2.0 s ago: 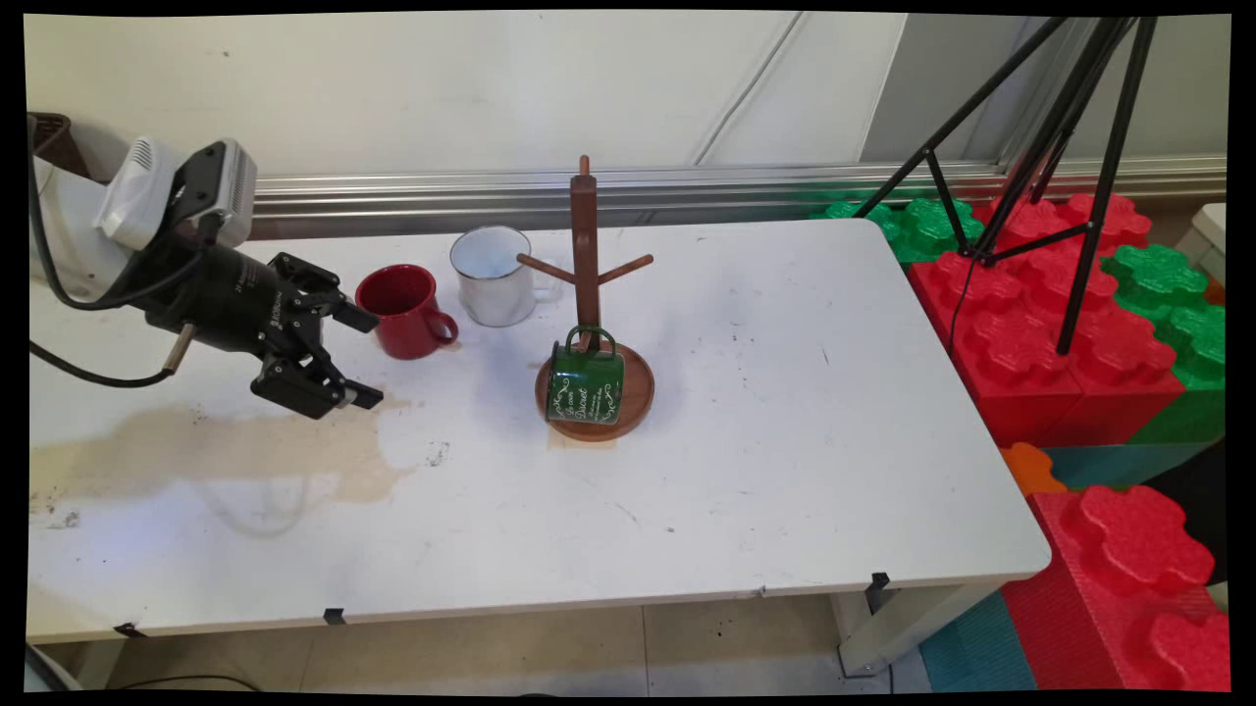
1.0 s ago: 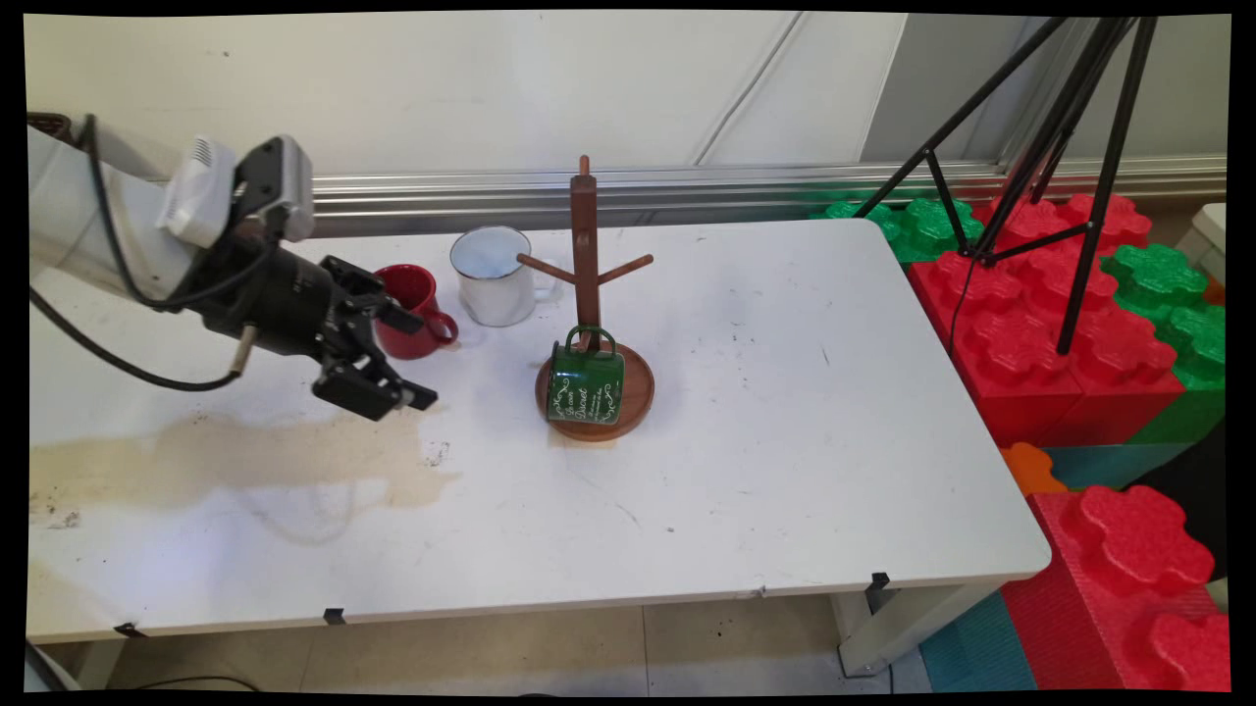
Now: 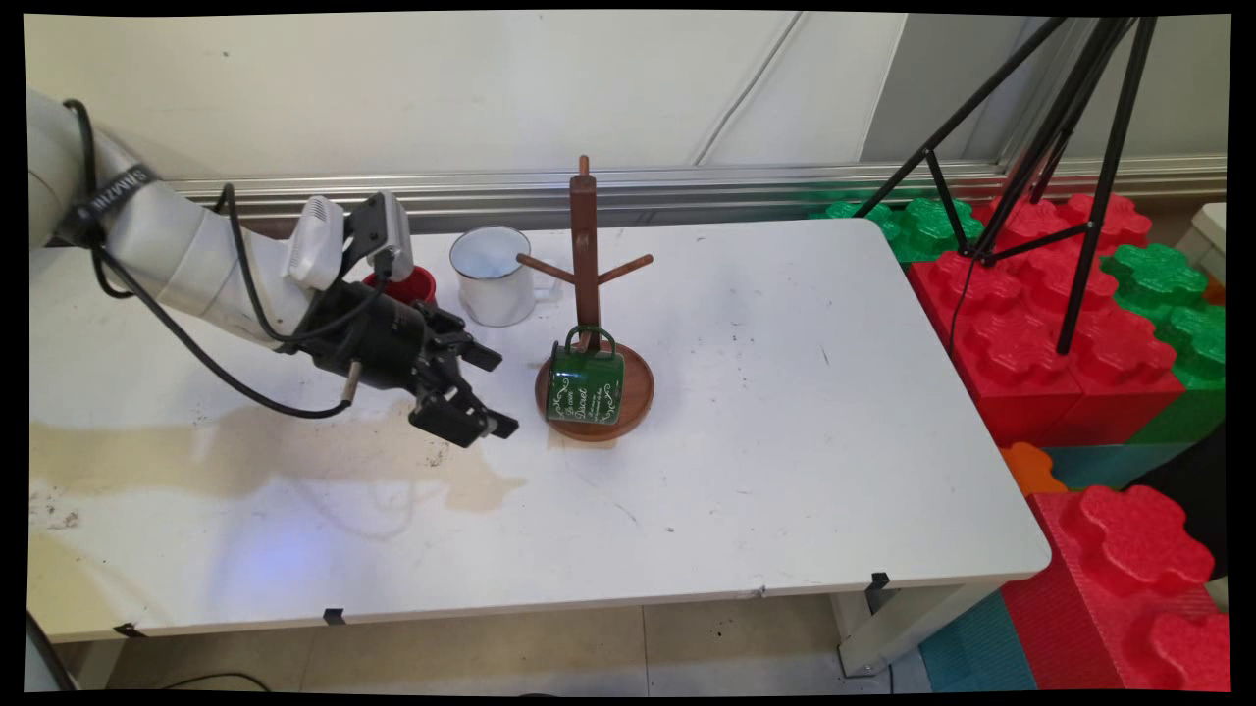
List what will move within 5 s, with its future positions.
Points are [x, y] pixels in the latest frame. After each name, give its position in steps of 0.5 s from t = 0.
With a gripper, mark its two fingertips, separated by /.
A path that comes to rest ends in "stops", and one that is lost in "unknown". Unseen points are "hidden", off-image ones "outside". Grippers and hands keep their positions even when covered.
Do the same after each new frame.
robot gripper: [499, 363]/[516, 426] [517, 367]/[534, 426] [536, 371]/[552, 427] [547, 374]/[563, 427] [552, 377]/[568, 426] [561, 379]/[576, 426] [571, 381]/[587, 426] [582, 390]/[594, 419] [585, 398]/[591, 408] [580, 396]/[586, 406] [574, 401]/[580, 412]

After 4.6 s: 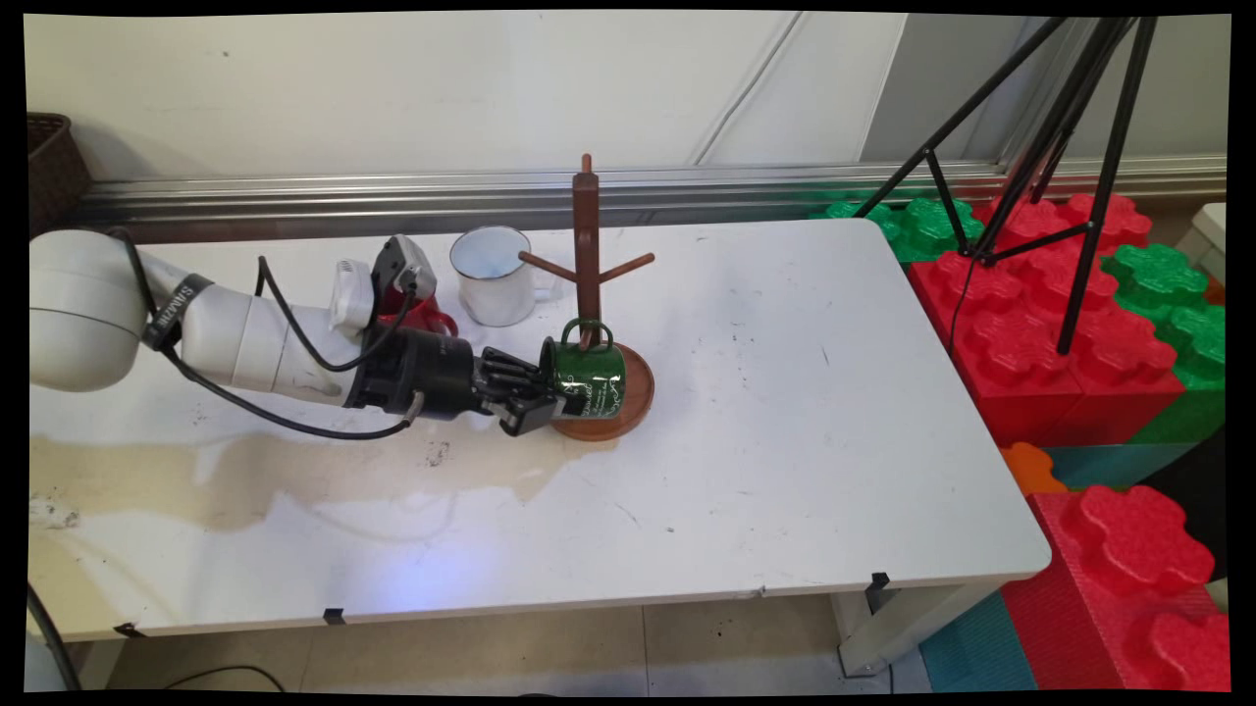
green mug: [585, 377] [581, 382] [559, 394] [533, 406] [456, 414] [398, 398] [345, 387] [291, 382] [261, 380] [263, 386] [274, 394]
robot gripper: [579, 396]/[585, 406] [573, 402]/[579, 413] [549, 416]/[553, 428] [519, 430]/[522, 442] [438, 436]/[440, 448] [377, 420]/[376, 432] [323, 408]/[320, 419] [268, 403]/[264, 413] [238, 401]/[234, 410] [240, 405]/[236, 415] [250, 415]/[246, 425]

